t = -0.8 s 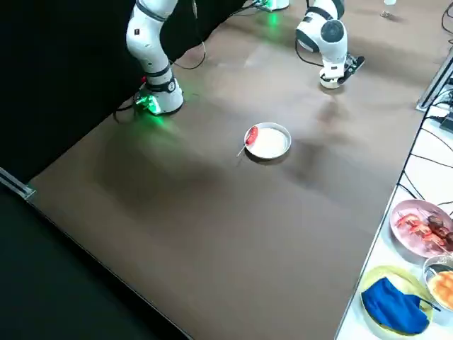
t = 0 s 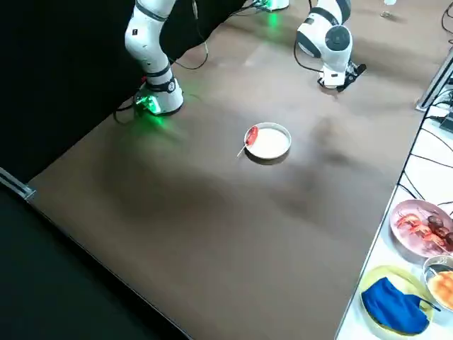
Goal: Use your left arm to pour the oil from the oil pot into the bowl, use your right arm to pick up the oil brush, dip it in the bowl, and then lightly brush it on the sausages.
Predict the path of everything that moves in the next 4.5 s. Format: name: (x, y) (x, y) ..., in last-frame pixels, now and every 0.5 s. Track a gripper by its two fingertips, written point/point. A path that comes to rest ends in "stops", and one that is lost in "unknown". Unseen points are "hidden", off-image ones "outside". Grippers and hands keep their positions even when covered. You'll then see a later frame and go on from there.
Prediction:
robot's right gripper: (326, 83)/(337, 73) (309, 74)/(320, 61) (295, 57)/(310, 36) (283, 36)/(293, 17) (274, 32)/(283, 14) (266, 35)/(276, 19) stops

